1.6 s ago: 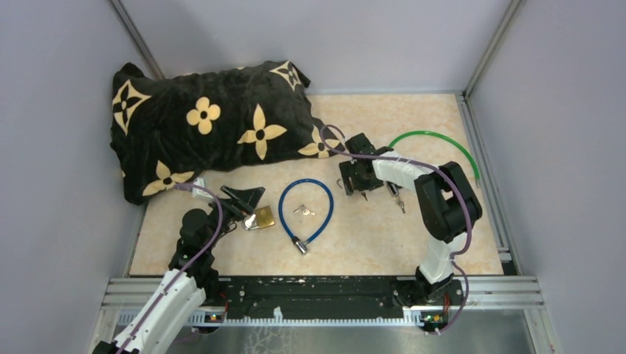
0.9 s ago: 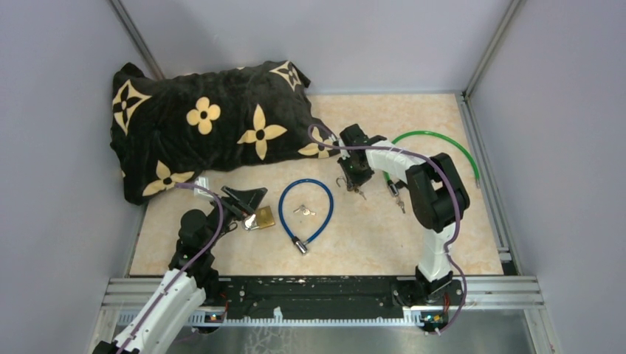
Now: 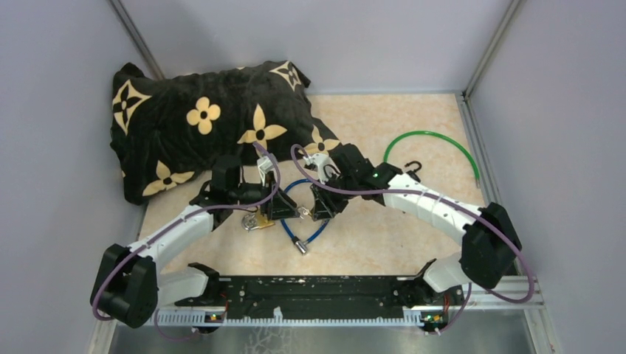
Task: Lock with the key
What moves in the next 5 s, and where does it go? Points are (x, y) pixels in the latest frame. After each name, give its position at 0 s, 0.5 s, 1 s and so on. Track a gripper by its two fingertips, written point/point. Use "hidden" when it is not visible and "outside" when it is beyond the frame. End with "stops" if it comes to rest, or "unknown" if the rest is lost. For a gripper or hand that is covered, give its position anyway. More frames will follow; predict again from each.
small brass padlock: (308, 212) (304, 212) (296, 208) (296, 200) (292, 198) (292, 197) (296, 195) (298, 196) (296, 198) (293, 195) (289, 191)
small silver padlock keys: hidden hidden (309, 211) (311, 204) hidden hidden hidden hidden hidden hidden (301, 190)
robot's left gripper: (297, 205)/(299, 213) (298, 210)/(299, 212) (297, 206)/(297, 206) (290, 198)/(290, 198) (289, 197)/(289, 197) (288, 195)/(288, 195) (281, 187)/(283, 203) (288, 195)/(287, 206) (292, 200)/(292, 200) (295, 194)/(295, 194) (280, 186)/(280, 186)
robot's right gripper: (315, 216)/(319, 210) (308, 215)/(312, 208) (303, 222)/(314, 198) (297, 211)/(302, 194) (292, 201)/(292, 197) (291, 200)/(292, 198) (300, 193)/(301, 191) (302, 200)/(302, 198) (299, 200)/(299, 199) (296, 196)/(296, 195) (304, 192)/(309, 174)

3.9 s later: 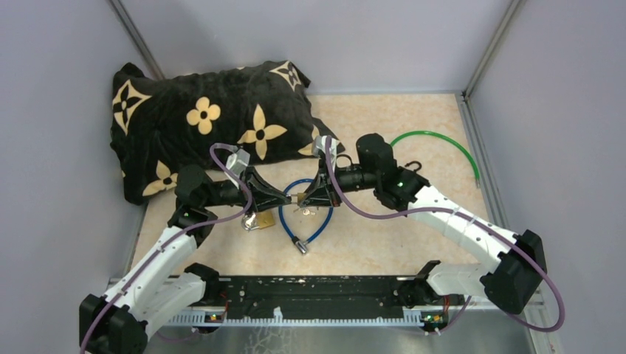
small brass padlock: (296, 199) (293, 195) (290, 192) (287, 189) (281, 187) (265, 191) (237, 208) (226, 220) stops
small silver padlock keys: hidden hidden hidden (304, 190) (320, 188) (312, 197) (265, 223) (235, 233) (221, 215) (218, 223) (220, 222)
robot's left gripper: (291, 200)/(291, 200) (295, 196)/(295, 196) (281, 186)/(281, 186) (280, 190)/(280, 190) (279, 191)/(279, 191) (261, 179)/(261, 179) (230, 212)/(230, 212) (216, 232)/(222, 209) (184, 207)/(196, 184) (175, 204)/(191, 181) (191, 198)/(207, 180)
robot's right gripper: (299, 201)/(299, 199) (296, 197)/(297, 196) (302, 193)/(307, 174) (299, 191)/(300, 185) (299, 193)/(299, 192) (324, 184)/(324, 184) (253, 231)/(253, 231) (230, 228)/(230, 228) (220, 213)/(220, 213) (218, 224)/(225, 215) (328, 144)/(349, 141)

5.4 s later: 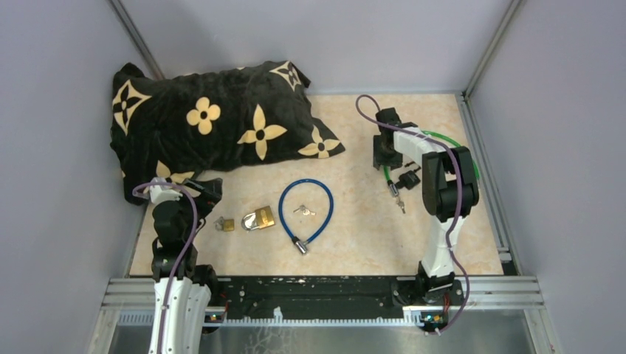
green cable lock: (429, 159) (410, 164) (315, 181) (301, 192) (303, 194) (306, 196) (302, 190) (294, 170) (286, 152) (272, 146) (249, 143)
green cable lock's keys: (400, 204) (387, 205) (322, 240) (307, 242) (307, 242) (309, 243) (308, 237) (304, 220) (300, 203) (291, 191) (280, 190)
robot's left gripper: (205, 194)/(219, 179) (231, 187)/(241, 179) (269, 205)/(278, 196) (271, 196)/(271, 196) (274, 200)/(274, 200) (275, 202)/(275, 202) (271, 199)/(276, 203) (267, 194)/(275, 201) (263, 189)/(270, 194) (263, 186)/(263, 187) (253, 179)/(253, 179)
robot's right gripper: (379, 169)/(390, 169) (365, 172)/(366, 172) (289, 206)/(290, 206) (275, 221)/(275, 220) (317, 171)/(337, 158) (336, 182)/(345, 179) (342, 175)/(344, 174) (329, 141)/(331, 141) (326, 134)/(328, 134) (313, 131)/(315, 130) (295, 126)/(296, 124)

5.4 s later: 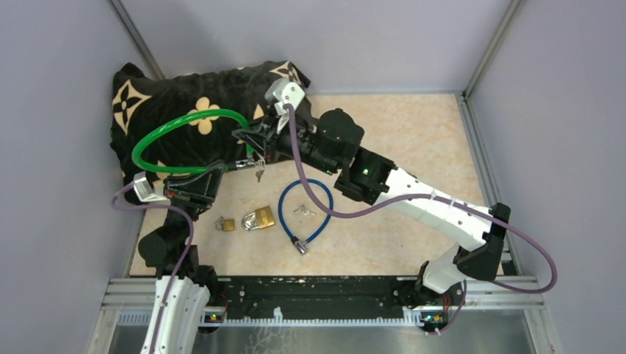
green cable lock: (194, 141) (179, 140) (175, 142) (173, 141) (172, 141) (173, 142) (173, 141) (173, 140) (172, 142) (173, 143) (180, 141)
robot's left gripper: (221, 160)/(221, 161) (211, 157)/(211, 157) stops
robot's right gripper: (235, 128)/(236, 126) (215, 126)/(216, 123) (211, 131)/(212, 128) (209, 128)/(210, 126) (207, 126)/(209, 123) (209, 129)/(211, 127) (211, 137)/(213, 135) (207, 123)/(208, 120) (207, 128)/(208, 126) (210, 132)/(211, 130) (218, 138)/(219, 136)

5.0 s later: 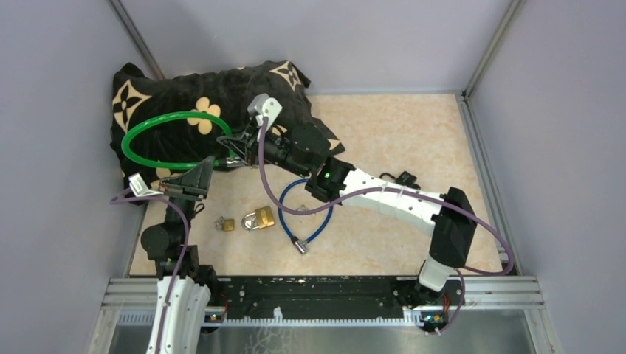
green cable lock: (180, 141) (175, 138) (177, 139) (176, 140) (178, 141) (186, 139) stops
green cable lock's keys: (254, 164) (251, 162) (252, 162) (251, 166) (249, 168) (252, 169) hidden (258, 169) (258, 168) hidden (315, 189)
robot's right gripper: (218, 138)/(219, 136) (231, 168)/(246, 141) (247, 158)/(252, 151) (247, 161)/(247, 161) (245, 165)/(245, 164) (251, 170)/(252, 170) (257, 186)/(261, 149) (252, 173)/(255, 155) (252, 168)/(252, 167) (252, 168)/(252, 167) (294, 171)/(294, 171)

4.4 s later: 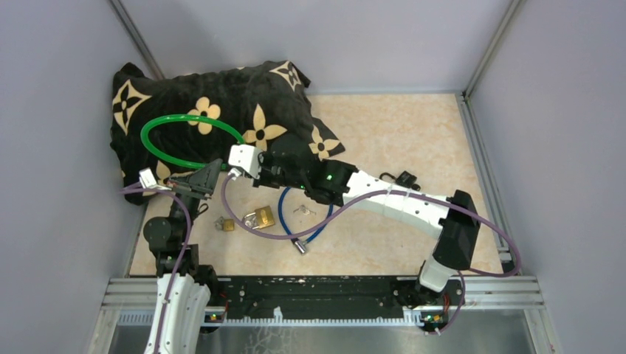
green cable lock: (194, 143) (191, 141) (211, 148) (298, 177) (356, 207) (371, 215) (371, 215) (371, 215) (370, 218) (368, 224) (367, 226)
green cable lock's keys: hidden hidden (315, 189) hidden hidden (364, 228) stops
black padlock: (401, 181) (401, 181) (401, 181) (401, 181) (401, 181) (401, 181) (401, 181) (401, 181) (400, 182) (397, 185) (376, 186)
robot's left gripper: (220, 159)/(220, 158) (224, 161)/(224, 161) (224, 170)/(224, 169) (291, 203)/(291, 202) (342, 221)/(352, 219) (322, 210)/(338, 211) (267, 190)/(280, 186) (258, 191)/(271, 186) (259, 191)/(271, 186) (271, 190)/(282, 196) (327, 188)/(331, 204)
robot's right gripper: (251, 168)/(252, 168) (273, 171)/(274, 170) (321, 175)/(322, 174) (331, 174)/(332, 173) (362, 209)/(362, 209) (357, 212)/(386, 211) (397, 178)/(419, 188) (398, 171)/(417, 178) (404, 177)/(414, 181) (397, 178)/(410, 180) (384, 173)/(397, 175)

